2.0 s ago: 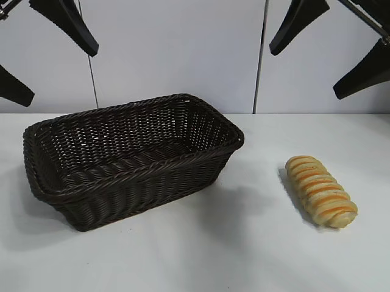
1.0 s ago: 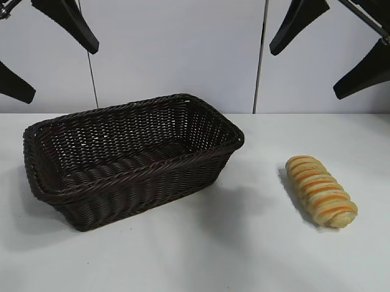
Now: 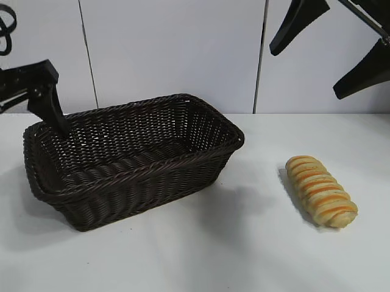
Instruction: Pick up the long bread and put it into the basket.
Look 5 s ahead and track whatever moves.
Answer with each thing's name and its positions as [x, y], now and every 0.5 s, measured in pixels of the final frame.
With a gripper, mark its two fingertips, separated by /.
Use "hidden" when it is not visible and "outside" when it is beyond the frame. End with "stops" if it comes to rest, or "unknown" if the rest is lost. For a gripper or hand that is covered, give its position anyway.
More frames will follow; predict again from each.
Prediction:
dark wicker basket: [130, 159] [130, 159] [140, 162] [153, 143] [164, 150] [166, 163] stops
left gripper: [67, 134]/[0, 170] [79, 172]/[12, 200] [62, 175]/[48, 179] [74, 145]/[60, 150] [84, 144]/[70, 150] outside outside outside outside outside outside
right gripper: [273, 52]/[337, 95] [273, 52]/[337, 95] [273, 52]/[336, 95] [273, 52]/[336, 95] [273, 52]/[336, 95] [273, 52]/[336, 95] [273, 53]/[337, 95] [274, 53]/[337, 95] [274, 53]/[337, 95] [274, 54]/[337, 95] [277, 63]/[341, 100]

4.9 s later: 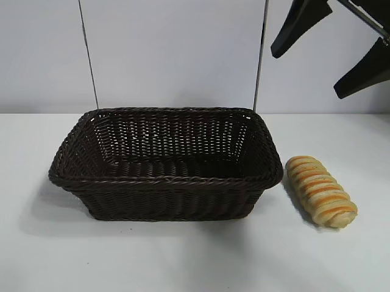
long striped bread: [321, 192] [321, 192] [321, 192] [321, 192] [323, 169] [326, 138] [311, 105] [219, 92] [174, 120] [174, 142] [178, 159]
right gripper: [274, 55]/[338, 95] [294, 106]/[359, 130] [314, 157]/[381, 164] [314, 183]/[376, 183] [317, 165]/[364, 164] [327, 137]/[356, 134] [314, 105]/[336, 100] [225, 92]/[244, 87] [190, 125]/[200, 114] [177, 132]/[197, 115] [161, 122]/[197, 97]

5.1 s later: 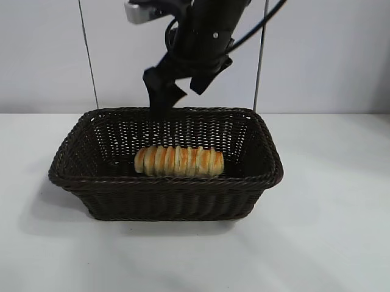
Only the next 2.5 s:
right gripper: [157, 119]/[197, 92] [199, 50]/[255, 43] [314, 26]/[360, 23] outside outside outside

